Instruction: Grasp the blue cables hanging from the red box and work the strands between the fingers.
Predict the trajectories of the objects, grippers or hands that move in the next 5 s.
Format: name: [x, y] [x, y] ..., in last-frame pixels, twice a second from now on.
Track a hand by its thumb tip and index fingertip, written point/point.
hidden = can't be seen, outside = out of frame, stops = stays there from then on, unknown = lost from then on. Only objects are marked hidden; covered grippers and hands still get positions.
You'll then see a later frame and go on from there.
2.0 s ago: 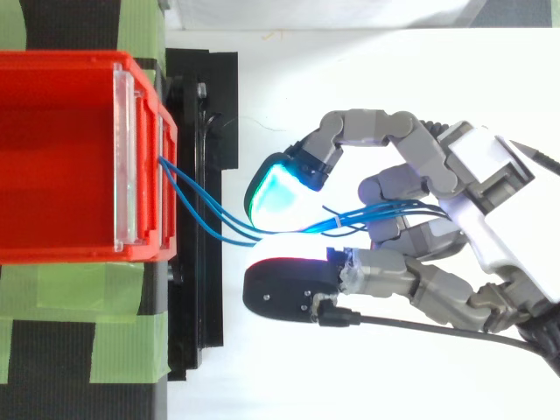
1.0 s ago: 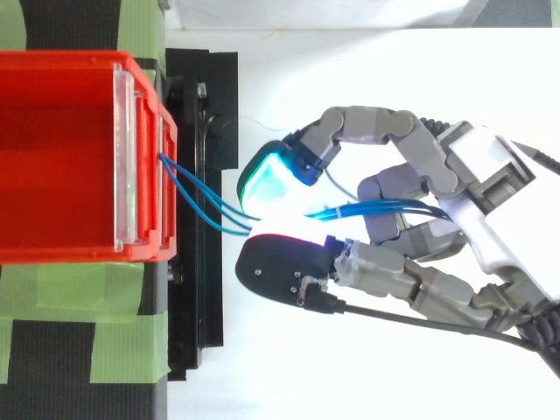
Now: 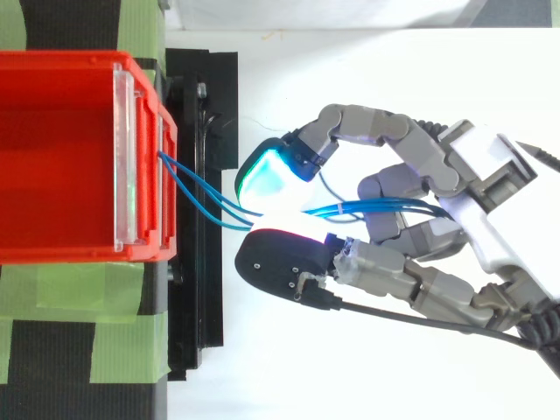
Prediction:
blue cables: [289, 215] [289, 208] [289, 220] [289, 226] [289, 231] [289, 229] [289, 219] [289, 217] [289, 215] stops
robot hand: [255, 224]/[254, 207] [264, 209]/[246, 199] [254, 230]/[253, 216] [255, 242]/[257, 221] [255, 252]/[255, 220] [252, 247]/[236, 202] [254, 233]/[242, 211] [254, 231]/[242, 210] [254, 229]/[242, 209] [255, 227]/[242, 207] [256, 224]/[243, 206]

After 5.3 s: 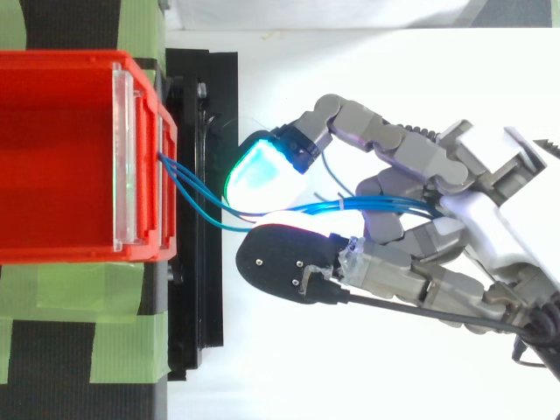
blue cables: [289, 212] [289, 210] [285, 191] [287, 192] [287, 217] [287, 229] [287, 229] [287, 228] [287, 219] [287, 222] [287, 226]
robot hand: [257, 222]/[243, 206] [258, 219]/[244, 202] [273, 190]/[240, 207] [270, 199]/[240, 207] [268, 233]/[250, 232] [266, 243]/[255, 246] [267, 249]/[250, 236] [262, 247]/[246, 202] [261, 225]/[245, 179] [272, 291]/[245, 174] [258, 270]/[248, 181]

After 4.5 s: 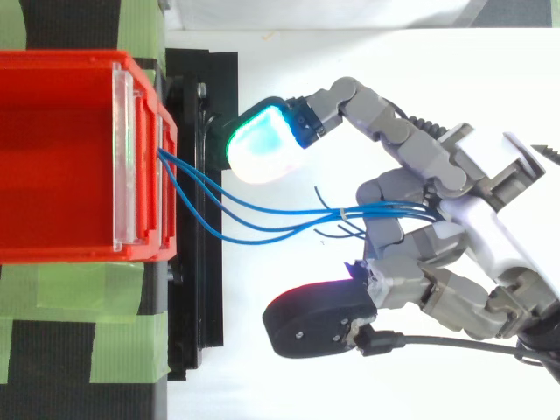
blue cables: [287, 222] [287, 226] [275, 267] [269, 286] [264, 306] [261, 320] [261, 325] [260, 319] [255, 301] [254, 304] [255, 312]
robot hand: [272, 291]/[245, 174] [258, 270]/[248, 181] [233, 330]/[219, 254] [231, 339]/[209, 275] [230, 347]/[200, 296] [227, 350]/[194, 312] [229, 356]/[197, 321] [236, 338]/[194, 324] [265, 289]/[186, 326] [253, 300]/[189, 337] [251, 340]/[200, 345]

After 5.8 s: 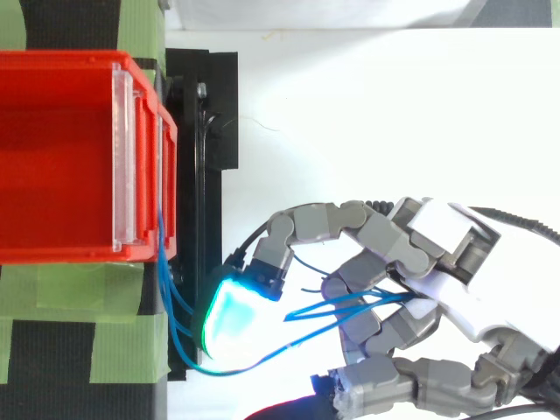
blue cables: [257, 324] [257, 325] [257, 332] [256, 337] [255, 328] [255, 312] [258, 302] [260, 293] [262, 288] stops
robot hand: [248, 406]/[219, 356] [239, 399]/[221, 360] [246, 410]/[232, 378] [269, 418]/[250, 403] [279, 416]/[250, 390] [277, 409]/[237, 355] [268, 390]/[248, 345] [259, 370]/[260, 335] [248, 352]/[261, 325] [238, 341]/[257, 318] [240, 346]/[254, 316]

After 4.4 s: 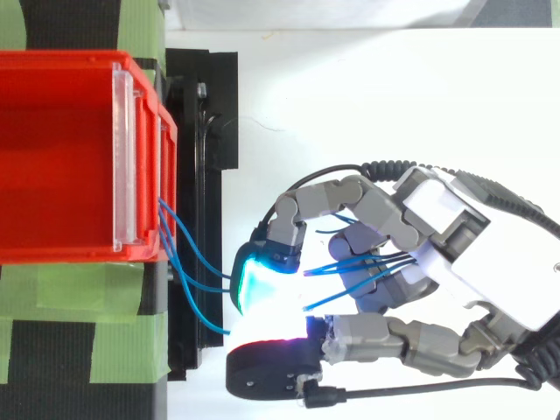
blue cables: [264, 287] [264, 292] [264, 289] [266, 293] [266, 303] [266, 312] [266, 319] [263, 338] [257, 349] [255, 342] [258, 328]
robot hand: [238, 339]/[257, 318] [240, 346]/[254, 318] [242, 342]/[254, 305] [237, 332]/[254, 303] [235, 341]/[253, 313] [237, 353]/[254, 327] [242, 366]/[257, 344] [250, 397]/[258, 374] [251, 416]/[255, 393] [251, 408]/[258, 386] [254, 393]/[265, 371]

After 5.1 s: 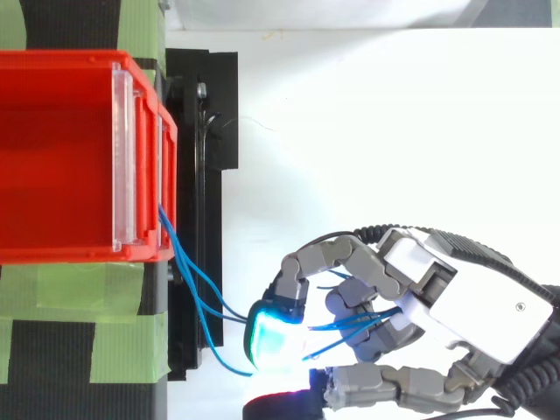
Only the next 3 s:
blue cables: [259, 325] [262, 319] [266, 310] [271, 301] stops
robot hand: [255, 390]/[267, 368] [259, 384]/[272, 361] [266, 376]/[281, 353] [273, 367]/[290, 346] stops

